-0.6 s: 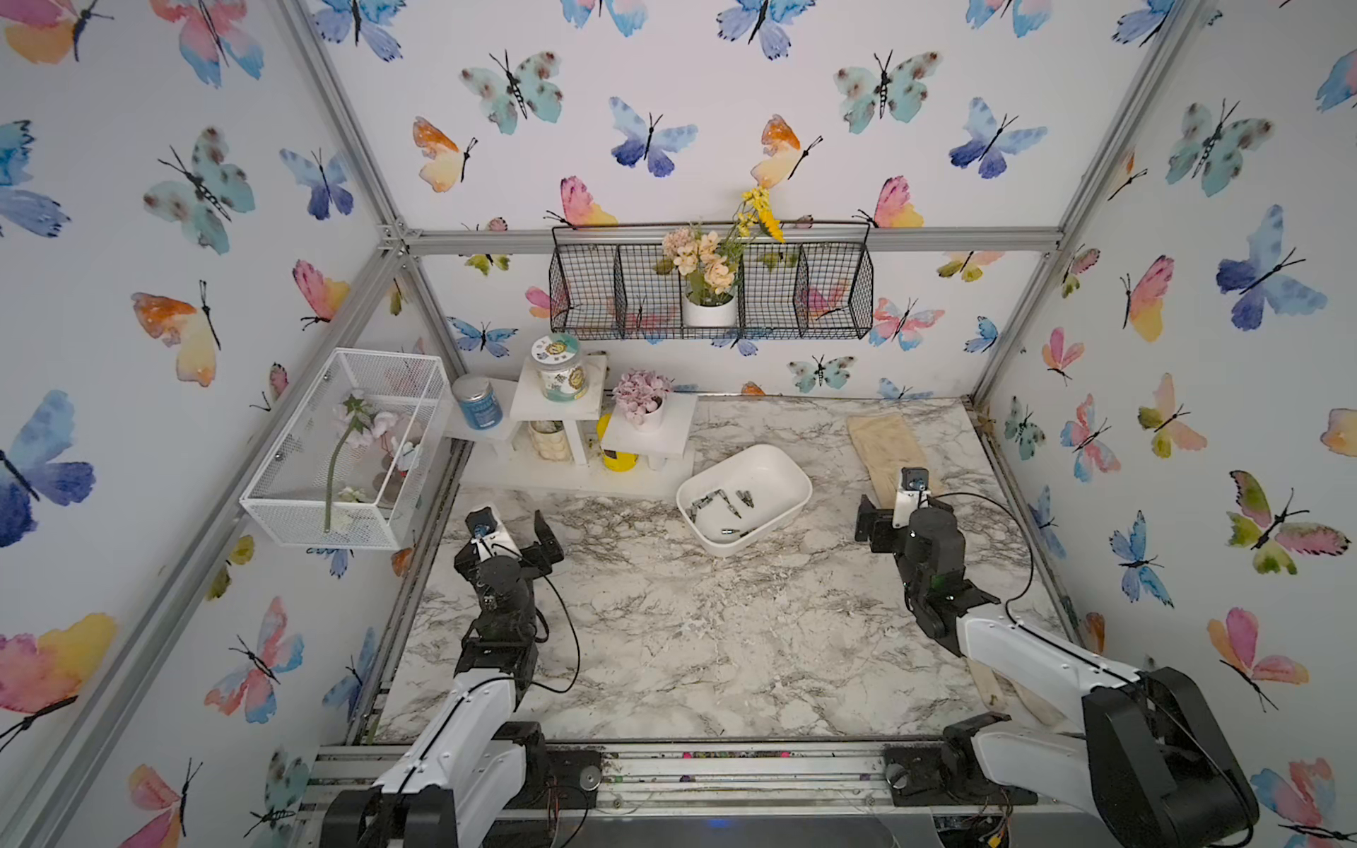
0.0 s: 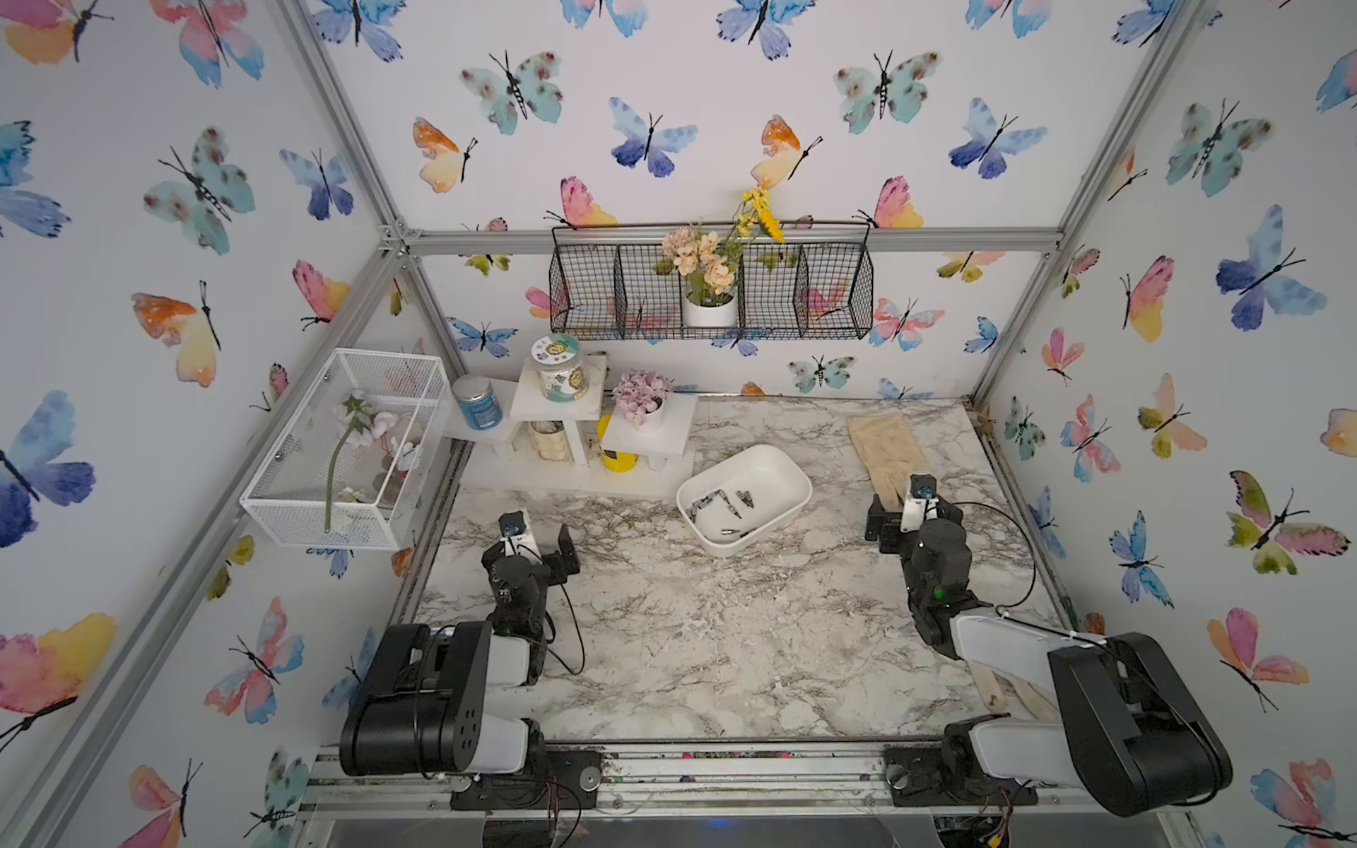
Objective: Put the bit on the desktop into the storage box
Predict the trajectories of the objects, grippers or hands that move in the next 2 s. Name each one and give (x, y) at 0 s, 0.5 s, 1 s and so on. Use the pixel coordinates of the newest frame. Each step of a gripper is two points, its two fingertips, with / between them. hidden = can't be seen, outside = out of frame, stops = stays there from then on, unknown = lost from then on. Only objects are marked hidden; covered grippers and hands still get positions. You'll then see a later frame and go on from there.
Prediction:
right gripper: (876, 494)/(941, 496) (878, 515)/(944, 517) (888, 509)/(954, 522) stops

